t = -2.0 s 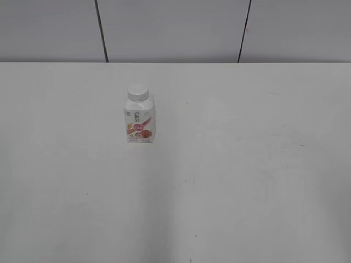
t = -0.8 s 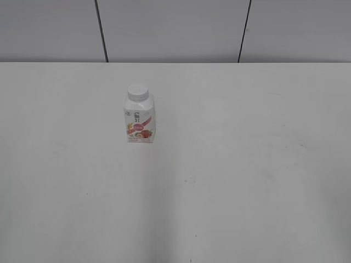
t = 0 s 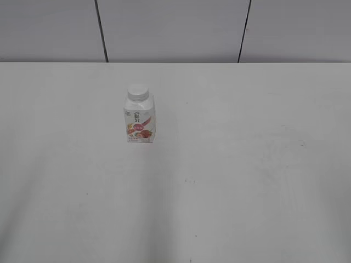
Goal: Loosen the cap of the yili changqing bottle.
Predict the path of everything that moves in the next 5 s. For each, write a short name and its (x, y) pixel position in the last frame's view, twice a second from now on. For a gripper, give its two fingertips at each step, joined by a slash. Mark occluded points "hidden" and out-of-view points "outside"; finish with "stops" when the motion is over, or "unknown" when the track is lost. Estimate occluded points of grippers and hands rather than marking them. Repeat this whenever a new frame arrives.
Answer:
white yogurt bottle with pink label: (140, 117) (140, 117) (140, 117) (140, 117) (140, 117) (140, 117) (140, 117) (140, 117) (140, 117) (140, 117) (150, 119)
white screw cap: (138, 92) (138, 92) (138, 92) (138, 92) (138, 92) (138, 92) (138, 92) (138, 92) (138, 92) (138, 92) (148, 94)
robot's left gripper: outside outside outside outside/(19, 64) (68, 102)/(94, 117) (89, 112)/(104, 130) (112, 106)/(118, 125) (121, 108)/(125, 125) (137, 119)/(139, 136) (152, 122)/(153, 140) (154, 123)/(154, 136)

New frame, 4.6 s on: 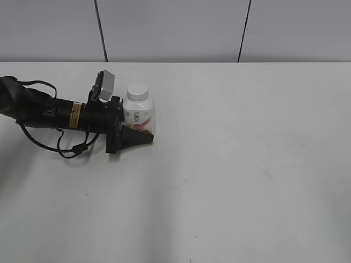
white yogurt bottle with pink label: (140, 117) (154, 119) (168, 122) (179, 126) (181, 135) stops
white screw cap: (138, 92) (152, 95) (167, 98) (179, 102) (181, 112) stops
robot's left gripper: (153, 123)/(154, 138) (154, 122)/(156, 133) (179, 128)/(180, 140) (194, 132)/(197, 148) (193, 141)/(196, 157) stops

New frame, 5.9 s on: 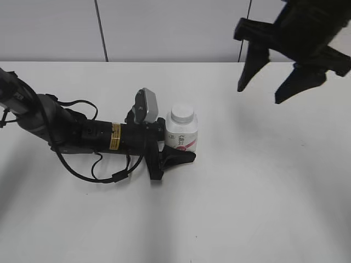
robot's right gripper: (241, 89)/(275, 100) (176, 84)/(206, 92) (168, 101)/(197, 107) (169, 112)/(197, 116) (172, 113)/(194, 116) (172, 113)/(193, 115) (174, 117)/(192, 112) (178, 120)/(187, 108) (181, 121)/(184, 106) (184, 122)/(180, 106) (184, 122)/(180, 106)

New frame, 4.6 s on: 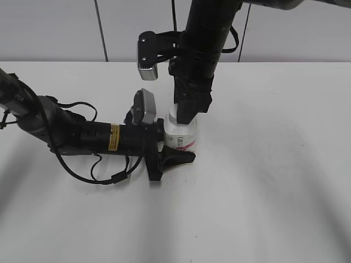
robot's right gripper: (184, 122)/(180, 106) (184, 122)/(180, 107) (181, 125)/(177, 105) (174, 112)/(174, 92) (167, 107)/(181, 92) (171, 100)/(196, 93) (167, 106)/(193, 102) (169, 112)/(196, 108) (169, 113)/(193, 110) (171, 113)/(191, 110) (171, 114)/(189, 110)

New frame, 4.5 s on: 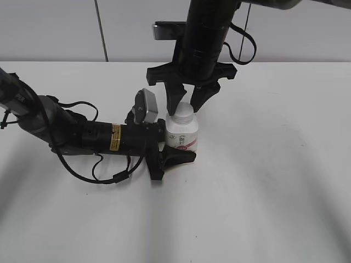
robot's right gripper: (171, 113)/(191, 110) (171, 114)/(190, 110) (172, 118)/(182, 107) (180, 119)/(182, 104) (182, 118)/(180, 103) (182, 119)/(179, 104) (182, 120)/(179, 103) (178, 118)/(177, 98) (178, 113)/(184, 94) (173, 100)/(187, 84) (167, 93)/(192, 87)

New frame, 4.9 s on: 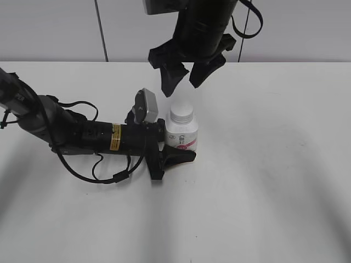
white screw cap: (182, 112) (182, 111) (183, 111) (183, 111) (183, 111) (183, 111) (182, 111) (182, 111) (181, 107) (184, 84) (218, 69)
robot's right gripper: (168, 94)/(192, 86) (170, 103)/(197, 100) (169, 114)/(196, 111) (169, 116)/(196, 113) (171, 115)/(195, 113) (172, 115)/(193, 113) (175, 118)/(189, 109) (181, 120)/(183, 106) (182, 120)/(182, 104) (179, 93)/(181, 77) (207, 73)/(219, 63)

